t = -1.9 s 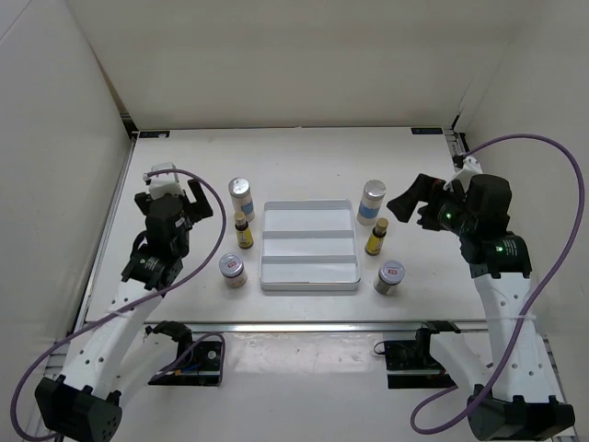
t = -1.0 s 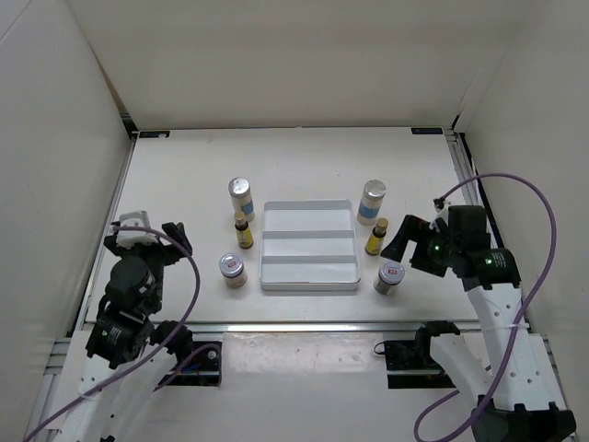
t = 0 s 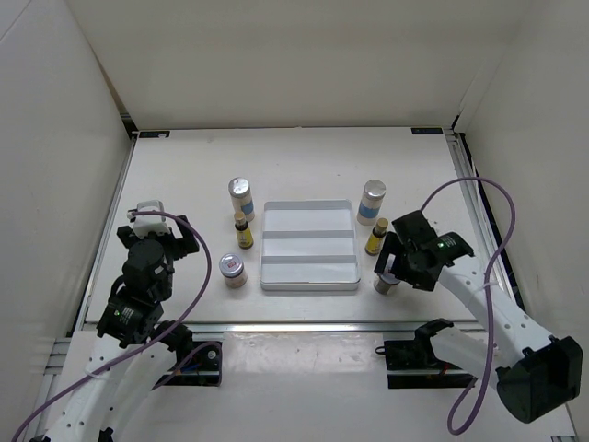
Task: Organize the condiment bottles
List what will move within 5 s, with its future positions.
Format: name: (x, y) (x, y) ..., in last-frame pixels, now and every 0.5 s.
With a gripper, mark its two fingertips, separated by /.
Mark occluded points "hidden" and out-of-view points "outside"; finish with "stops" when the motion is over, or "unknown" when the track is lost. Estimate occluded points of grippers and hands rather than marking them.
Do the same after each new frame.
short spice jar with red-marked lid: (388, 277) (388, 277) (391, 273) (362, 267) (344, 264) stops
short spice jar with red-marked lid: (233, 271) (233, 271) (233, 271) (233, 271) (233, 271) (233, 271) (233, 271) (233, 271) (234, 270) (241, 249) (265, 260)
robot's left gripper: (151, 228)/(187, 222) (150, 229)/(186, 223) (149, 229)/(185, 223) (149, 229)/(185, 222) (149, 229)/(185, 222) (174, 224)/(208, 224) (208, 250)/(238, 245) (215, 262)/(245, 257) (223, 268)/(246, 264) (223, 248)/(247, 246) (252, 252)/(275, 254)
robot's right gripper: (380, 272)/(413, 285) (379, 267)/(406, 277) (382, 267)/(405, 274) (354, 255)/(377, 254) (332, 258)/(354, 254) (327, 257)/(359, 252) (330, 239)/(364, 235) (329, 242)/(363, 238) (331, 245)/(364, 242) stops

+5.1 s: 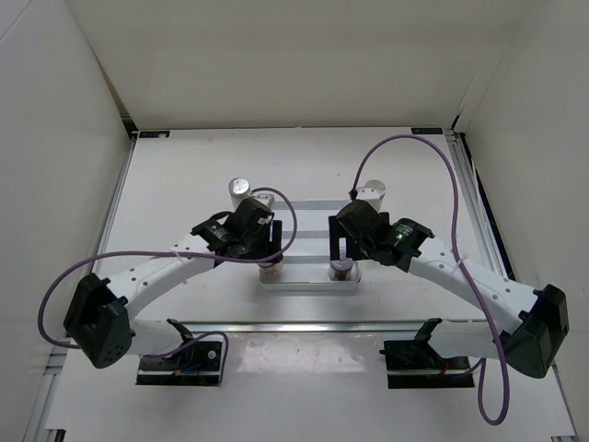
small yellow-label bottle: hidden hidden hidden (376, 237) (376, 237) (376, 237) (365, 234) (350, 231) (344, 235) stops
robot's left gripper: (258, 254)/(281, 257) (265, 260)/(290, 263) (242, 209)/(275, 214) (174, 229)/(208, 226) (175, 230)/(209, 226) (175, 230)/(209, 226) (175, 230)/(209, 226) (176, 229)/(210, 225) (180, 228)/(213, 225) (210, 224)/(241, 224) (229, 220)/(257, 222)
robot's right gripper: (334, 249)/(368, 246) (338, 248)/(372, 247) (365, 237)/(400, 238) (370, 234)/(403, 237) (367, 235)/(392, 237) (373, 235)/(386, 235) (369, 221)/(382, 221) (347, 228)/(360, 227) (335, 233)/(362, 230) (336, 202)/(369, 201) (345, 218)/(379, 216)

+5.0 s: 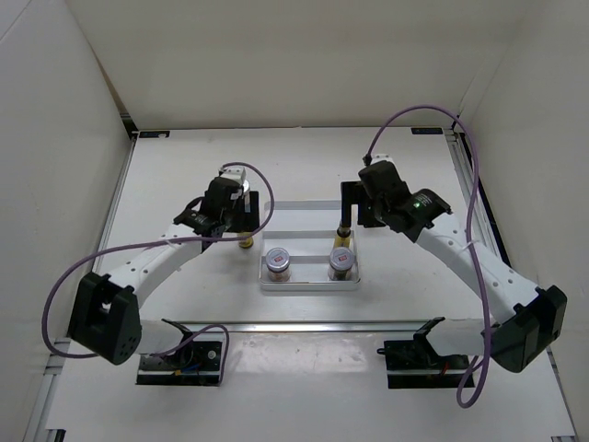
small yellow-label bottle: (243, 230) (245, 230) (255, 206) (276, 222) (274, 235) stops
tall blue-label shaker with silver lid: hidden (371, 203) (371, 203) (371, 203) (371, 203) (371, 203) (371, 203) (370, 200) (366, 193) (341, 203) (341, 208)
robot's left gripper: (228, 220)/(257, 221) (241, 215)/(251, 215) (249, 189)/(259, 190) (272, 202)/(282, 204) (270, 223)/(281, 225) (247, 189)/(279, 194) (166, 221)/(199, 215) (165, 215)/(197, 207) (170, 214)/(202, 208) (171, 214)/(203, 208) (176, 213)/(208, 208)
robot's right gripper: (344, 217)/(378, 215) (352, 221)/(386, 219) (354, 223)/(389, 221) (356, 225)/(390, 223) (359, 224)/(394, 222) (369, 214)/(405, 214) (360, 194)/(392, 195) (363, 197)/(386, 199) (357, 188)/(378, 187) (334, 201)/(354, 199) (330, 203)/(360, 199)

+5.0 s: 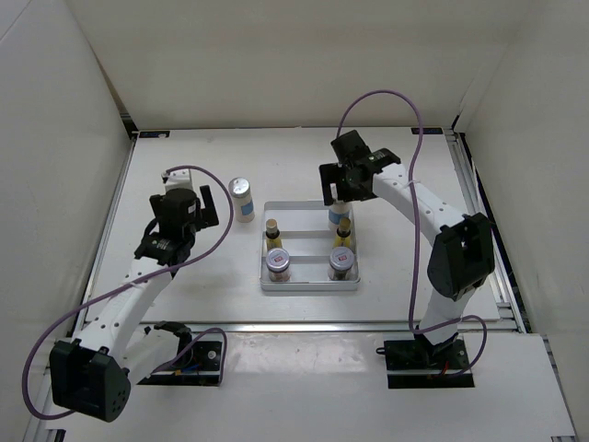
tall blue-label shaker with silver lid: (242, 200) (242, 200) (242, 200) (246, 192) (261, 180) (280, 203) stops
robot's left gripper: (176, 213)/(208, 208) (206, 162)/(238, 161) (231, 185)/(258, 184) (236, 189)/(257, 188) (252, 162)/(273, 164) (271, 190)/(291, 192) (265, 192)/(292, 196) (224, 157)/(258, 163) (184, 218)/(218, 219) (176, 213)/(211, 212) (169, 212)/(204, 209)
robot's right gripper: (330, 203)/(360, 199) (346, 179)/(382, 177) (351, 207)/(386, 204) (353, 212)/(387, 210) (354, 212)/(388, 210) (356, 216)/(390, 214) (358, 219)/(393, 216) (358, 225)/(393, 223) (364, 233)/(399, 233) stops

